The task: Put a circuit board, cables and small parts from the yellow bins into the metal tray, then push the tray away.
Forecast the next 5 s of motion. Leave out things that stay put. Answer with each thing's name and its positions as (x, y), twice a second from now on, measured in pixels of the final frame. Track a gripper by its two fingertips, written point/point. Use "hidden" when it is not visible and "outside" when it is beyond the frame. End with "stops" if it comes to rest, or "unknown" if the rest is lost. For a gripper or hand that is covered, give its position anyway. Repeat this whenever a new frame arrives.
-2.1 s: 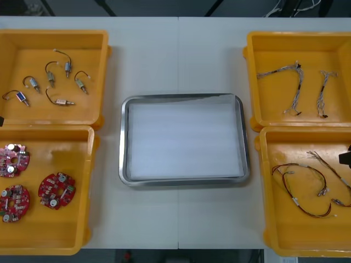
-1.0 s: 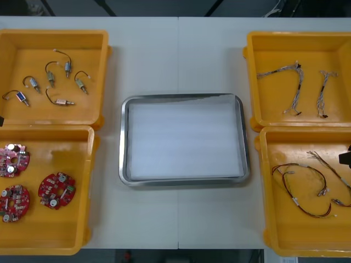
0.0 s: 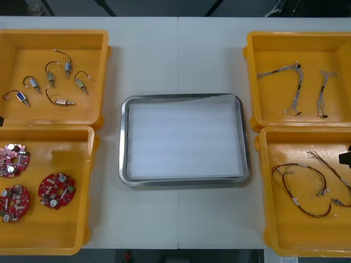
red, black and yellow cable: (339, 180) (339, 180) (339, 180) (339, 180) (339, 180) (339, 180) (339, 180) (339, 180) (339, 180) (339, 180) (343, 172)
left gripper: (3, 118)/(2, 126) (3, 118)/(2, 126) (3, 118)/(2, 126) (4, 120)/(3, 127) (6, 133)/(4, 141) (9, 146)/(7, 154) (18, 158)/(16, 165) (20, 159)/(19, 167) (23, 158)/(22, 169) (25, 158)/(26, 170) (25, 159)/(26, 171)
right gripper: (339, 163)/(339, 155) (339, 163)/(339, 155) (339, 163)/(339, 155) (343, 158)/(342, 150) outside outside (350, 180)/(347, 174) (344, 184)/(344, 177) (340, 188)/(343, 179) (335, 192)/(341, 181) outside

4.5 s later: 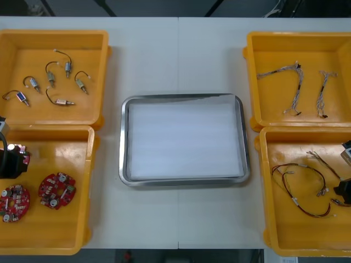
round red circuit board: (12, 161) (12, 161) (12, 161) (13, 160) (15, 160) (13, 159) (10, 148) (31, 128) (68, 116) hidden hidden
red, black and yellow cable: (339, 180) (343, 172) (348, 164) (350, 149) (345, 135) (336, 140) (335, 141) stops
left gripper: (25, 158)/(26, 170) (25, 159)/(26, 171) (25, 160)/(27, 172) (25, 161)/(26, 172) (23, 161)/(24, 169) (21, 160)/(22, 169) (17, 150)/(18, 159) (38, 130)/(38, 138) (83, 120)/(82, 129) (123, 131)/(120, 139) (150, 145)/(147, 152)
right gripper: (335, 192)/(341, 181) outside outside outside outside (343, 150)/(346, 143) (341, 152)/(344, 145) stops

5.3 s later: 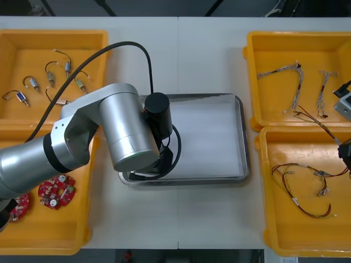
red, black and yellow cable: (332, 143) (332, 143) (332, 143) (332, 143) (294, 147) (247, 151) (220, 153) (203, 155) stops
left gripper: (156, 155)/(152, 162) (157, 157)/(152, 164) (158, 149)/(150, 160) (159, 142)/(148, 156) (110, 104)/(90, 116) (61, 87)/(36, 95) (36, 81)/(13, 90) (21, 79)/(1, 90) (25, 85)/(4, 92) (26, 85)/(6, 94) (28, 96)/(10, 105)
right gripper: (339, 153)/(342, 146) (339, 153)/(342, 146) (339, 153)/(342, 146) (339, 153)/(342, 146) (302, 152)/(306, 146) (258, 153)/(260, 146) (231, 153)/(233, 146) (212, 154)/(212, 147) (202, 155)/(203, 148) (201, 159)/(202, 146) (217, 152)/(216, 130)

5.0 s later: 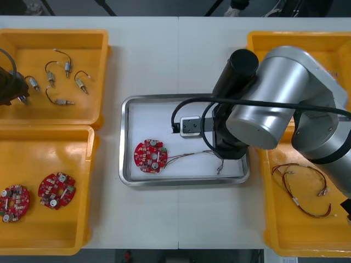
small blue solenoid with wire: (19, 97) (19, 97) (19, 97) (19, 97) (16, 82) (64, 87) (116, 104) (143, 117) (146, 121) stops
left gripper: (28, 96)/(10, 105) (28, 99)/(12, 106) (26, 99)/(19, 103) (26, 100)/(19, 104) (23, 85)/(15, 88) (70, 90)/(61, 92) (122, 106)/(113, 107) (148, 118)/(140, 118) (152, 123)/(144, 122) (154, 121)/(142, 121) (156, 117)/(137, 117)
right gripper: (217, 152)/(216, 130) (237, 128)/(236, 111) (285, 120)/(284, 107) (318, 110)/(318, 95) (324, 97)/(327, 79) (324, 94)/(329, 75) (322, 87)/(328, 71) (320, 85)/(326, 70) (316, 89)/(326, 77) (315, 92)/(326, 83) (316, 93)/(326, 86)

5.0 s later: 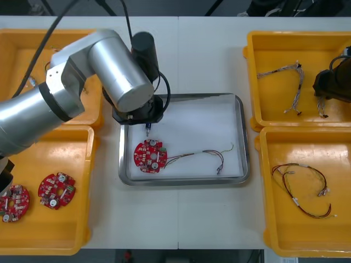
thin grey twisted cable: (323, 94) (326, 92) (309, 91) (287, 89) (264, 87) (231, 101) (205, 117) (199, 126) stops
small silver solenoid with wire: (32, 83) (32, 83) (32, 83) (32, 83) (32, 83) (32, 83) (32, 83) (33, 84) (34, 85) (31, 85) (26, 77)
left gripper: (156, 117)/(137, 117) (119, 89)/(96, 96) (93, 79)/(70, 87) (69, 72)/(48, 81) (45, 65)/(26, 75) (37, 68)/(20, 76) (38, 76)/(25, 83) (40, 83)/(30, 88) (39, 85)/(32, 88) (37, 85)/(29, 88) (32, 79)/(24, 80)
right gripper: (316, 93)/(326, 86) (322, 91)/(328, 86) (306, 89)/(311, 84) (284, 88)/(289, 82) (262, 86)/(267, 80) (229, 102)/(231, 96) (201, 118)/(203, 111) (195, 127)/(197, 120) (195, 129)/(199, 119) (199, 130)/(203, 115) (216, 119)/(219, 101)

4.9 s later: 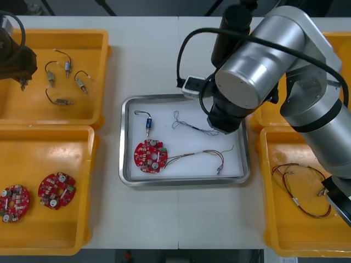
small silver solenoid with wire: (21, 78) (39, 74) (79, 88) (127, 107) (149, 119) (157, 121) (158, 123) stops
left gripper: (28, 79)/(19, 82) (45, 76)/(36, 77) (84, 90)/(75, 90) (132, 109)/(123, 108) (155, 121)/(146, 119) (162, 124)/(154, 122) (163, 125)/(155, 124) (151, 113)/(136, 113) (137, 99)/(116, 101) (100, 88)/(76, 91) (43, 94)/(23, 97)
right gripper: (210, 122)/(214, 105) (231, 108)/(233, 92) (274, 114)/(275, 102) (326, 128)/(326, 119) (341, 148)/(341, 140) (343, 156)/(342, 147) (343, 157)/(343, 148) (334, 158)/(333, 149) (324, 158)/(323, 150) (291, 165)/(289, 156) (240, 183)/(238, 174)

